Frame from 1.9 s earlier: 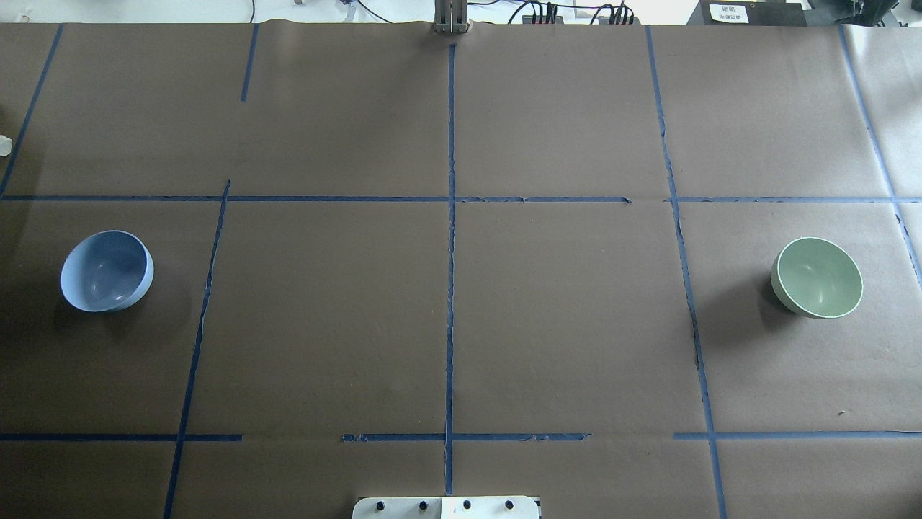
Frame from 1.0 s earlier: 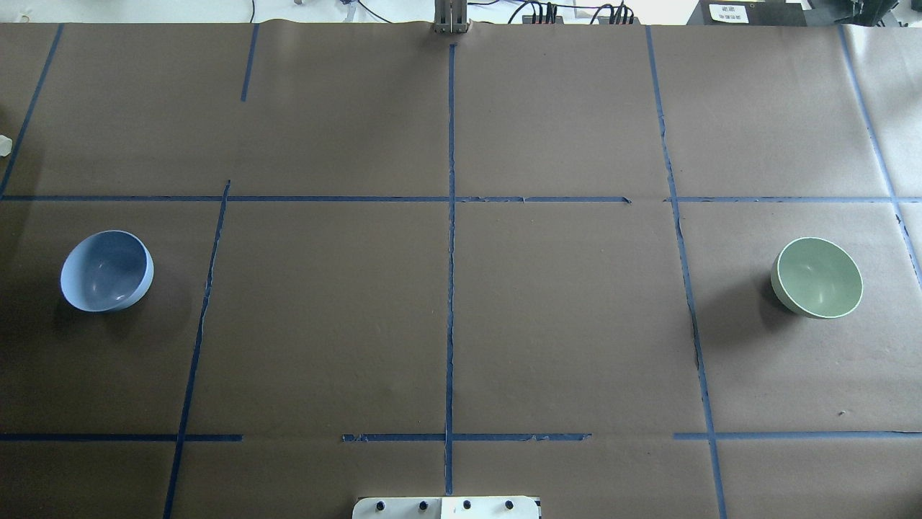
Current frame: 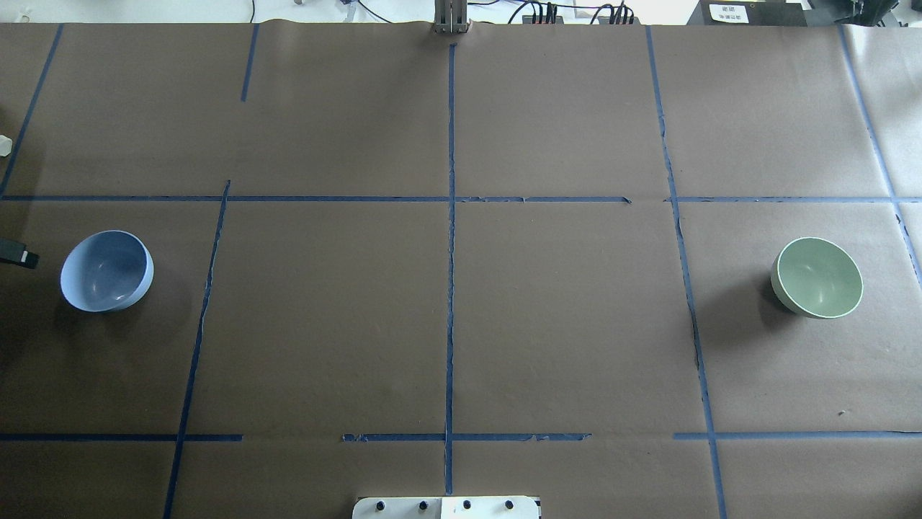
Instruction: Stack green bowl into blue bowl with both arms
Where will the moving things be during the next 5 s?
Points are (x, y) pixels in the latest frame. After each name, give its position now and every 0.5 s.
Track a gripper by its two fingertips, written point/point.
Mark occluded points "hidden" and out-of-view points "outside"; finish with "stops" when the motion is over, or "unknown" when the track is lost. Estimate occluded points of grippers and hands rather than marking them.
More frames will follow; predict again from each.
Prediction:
blue bowl: (107, 271) (107, 271) (120, 269) (184, 231) (328, 236) (427, 265) (449, 282) stops
robot's left gripper: outside/(34, 260) (40, 278)/(87, 278) (79, 278)/(92, 277) (130, 251)/(133, 251) (286, 247)/(289, 246) (402, 282)/(405, 282) (412, 296)/(414, 295) (385, 291)/(425, 283) (251, 239)/(312, 246) (1, 160)/(61, 183) outside
robot's right gripper: outside outside outside outside outside outside outside outside outside outside (921, 225)/outside

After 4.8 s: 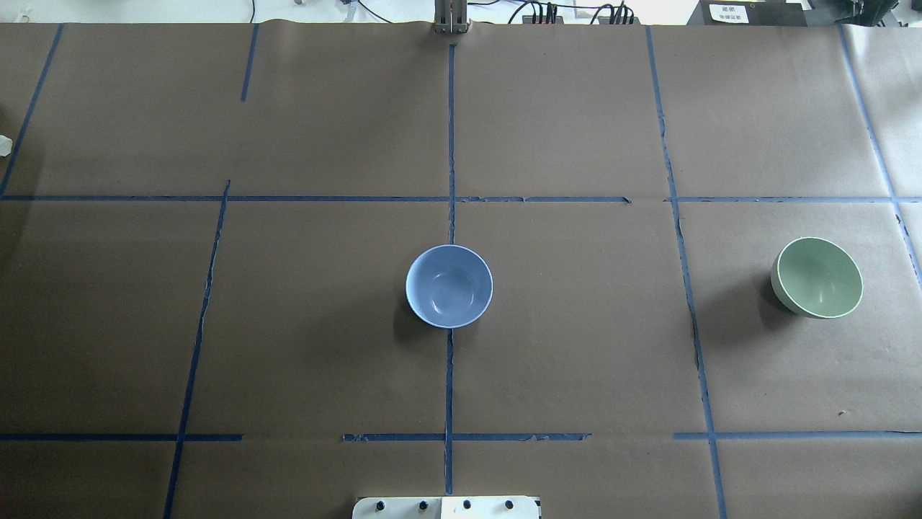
green bowl: (817, 278) (817, 278) (817, 278) (810, 275) (775, 254) (673, 211) (508, 227) (453, 271) (448, 283) stops
robot's right gripper: outside (879, 252)/outside (825, 271)/(867, 271) (819, 274)/(840, 274) (800, 260)/(802, 260) (695, 216)/(697, 216) (543, 236)/(546, 237) (487, 287)/(490, 288) (486, 295)/(489, 296) (484, 295)/(491, 297) (482, 257)/(529, 269)

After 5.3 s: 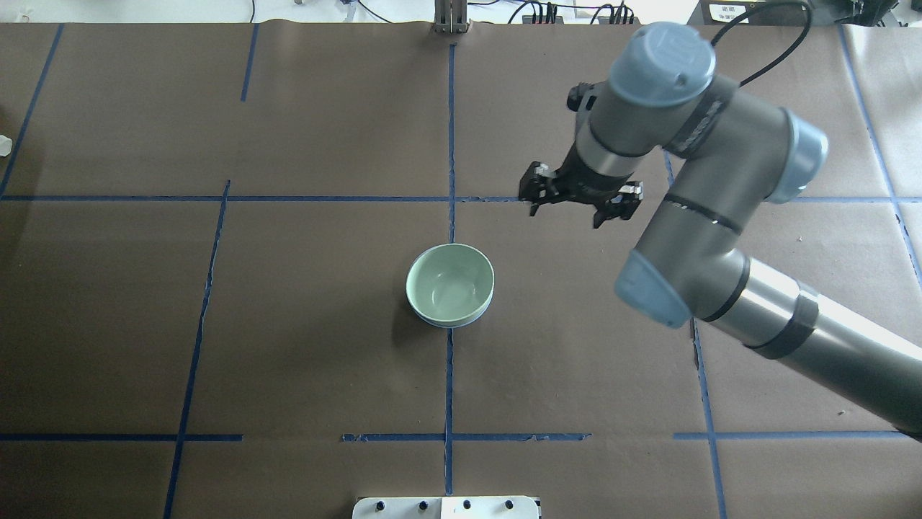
robot's right gripper: (528, 217)/(585, 228) (722, 203)/(776, 195) outside outside outside outside outside outside outside stops

